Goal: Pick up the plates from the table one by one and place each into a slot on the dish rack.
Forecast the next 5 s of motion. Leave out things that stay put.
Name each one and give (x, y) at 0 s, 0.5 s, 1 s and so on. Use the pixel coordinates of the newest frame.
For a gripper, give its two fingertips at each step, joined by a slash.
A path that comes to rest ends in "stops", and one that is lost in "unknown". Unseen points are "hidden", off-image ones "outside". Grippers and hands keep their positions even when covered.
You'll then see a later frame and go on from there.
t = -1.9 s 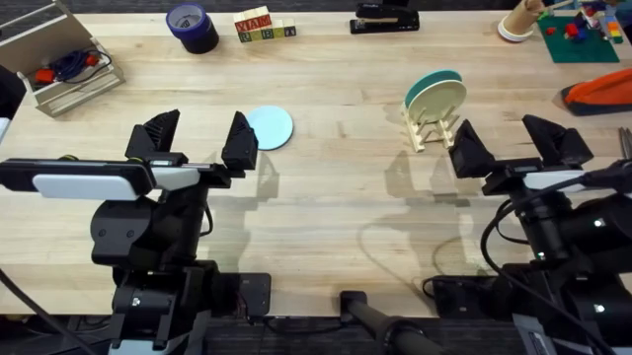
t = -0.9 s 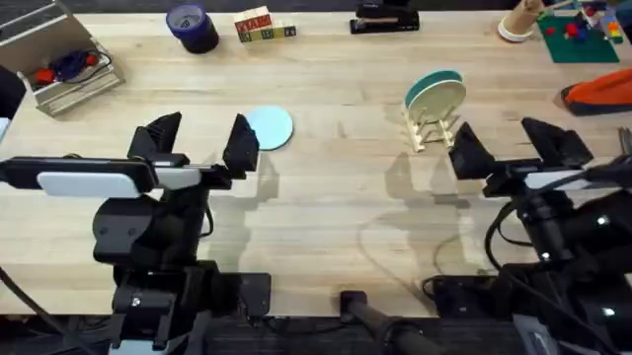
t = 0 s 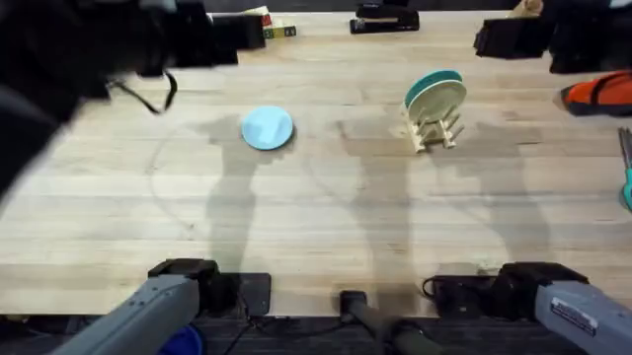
robot's left gripper: (193, 35)/(249, 31) (207, 25)/(261, 15) (210, 33)/(260, 23) (229, 34)/(229, 34) (218, 42)/(218, 42) (237, 60)/(237, 60) (234, 51)/(234, 51) (238, 67)/(238, 67) (243, 80)/(243, 80) (247, 97)/(247, 97) (252, 110)/(252, 110)

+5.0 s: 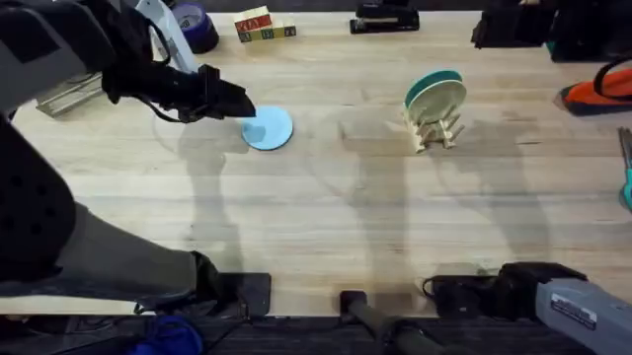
robot's left gripper: (252, 110)/(252, 110) (254, 126)/(254, 126) (250, 128)/(250, 128) (250, 125)/(250, 125) (237, 102)/(237, 102) (235, 103)/(235, 103) (234, 102)/(234, 102) (240, 115)/(240, 115) (246, 129)/(246, 129) (259, 132)/(259, 132) (259, 132)/(259, 132)

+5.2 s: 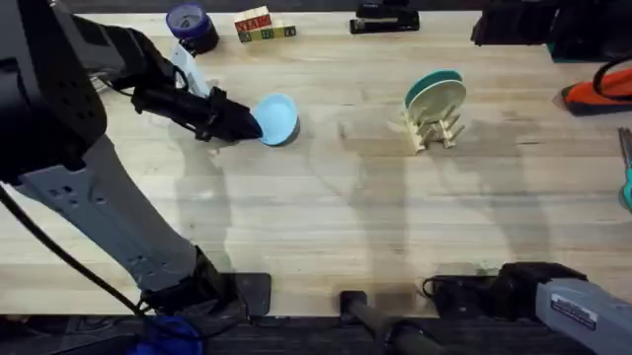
robot's right gripper: (480, 34)/(535, 37) (413, 49)/(456, 50) (350, 75)/(389, 82) (313, 81)/(353, 83) (310, 83)/(349, 90) (281, 110)/(318, 114) (274, 108)/(309, 116) (267, 114)/(299, 122) (280, 117)/(293, 121) (285, 118)/(289, 119) (286, 118)/(288, 118)

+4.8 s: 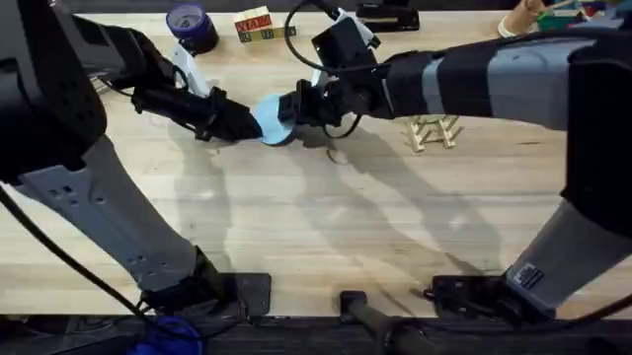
light blue plate: (275, 119) (273, 118) (271, 118) (271, 116) (272, 112) (274, 94) (279, 62) (311, 46) (376, 40) (440, 34) (467, 58)
robot's left gripper: (259, 132)/(259, 132) (259, 132)/(259, 132) (247, 122)/(247, 122) (224, 95)/(224, 95) (155, 65)/(155, 65) (119, 52)/(135, 48) (94, 57)/(158, 42) stops
robot's right gripper: (285, 118)/(288, 119) (285, 117)/(287, 118) (283, 116)/(283, 116) (283, 115)/(283, 115) (283, 110)/(283, 110) (282, 96)/(282, 96) (287, 36)/(287, 36) (308, 37)/(308, 37) (399, 23)/(399, 23) (450, 24)/(450, 24) (473, 54)/(473, 54)

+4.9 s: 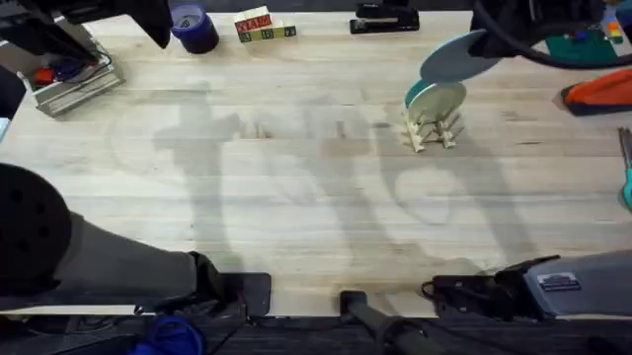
light blue plate: (464, 57) (476, 64) (477, 68) (478, 70) (474, 79) (464, 94) (457, 103) (455, 104) (451, 107) (447, 111) (445, 116)
robot's right gripper: (471, 48)/(471, 48) (489, 55)/(489, 55) (487, 58)/(487, 58) (488, 61)/(488, 61) (479, 71)/(479, 71) (470, 89)/(470, 89) (463, 95)/(463, 95) (463, 95)/(462, 95) (457, 97)/(457, 97) (454, 101)/(454, 101) (447, 111)/(447, 111)

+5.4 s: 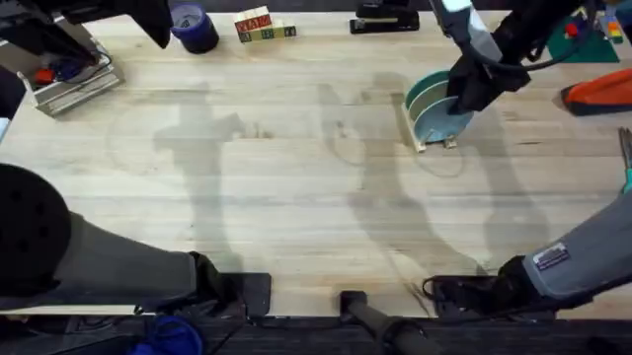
robot's left gripper: (93, 53)/(157, 38) (93, 53)/(157, 38) (93, 53)/(157, 38) (93, 53)/(157, 38) (93, 53)/(157, 38) (93, 53)/(157, 38) (93, 53)/(157, 38) (93, 53)/(157, 38) (93, 53)/(157, 38) (97, 67)/(160, 51) (106, 37)/(186, 34)
robot's right gripper: (449, 111)/(449, 111) (454, 115)/(451, 109) (455, 118)/(450, 107) (455, 115)/(451, 104) (468, 100)/(464, 87) (480, 94)/(475, 72) (482, 108)/(474, 52) (432, 101)/(432, 48) (414, 47)/(447, 30) (443, 41)/(493, 29) (459, 35)/(516, 20)

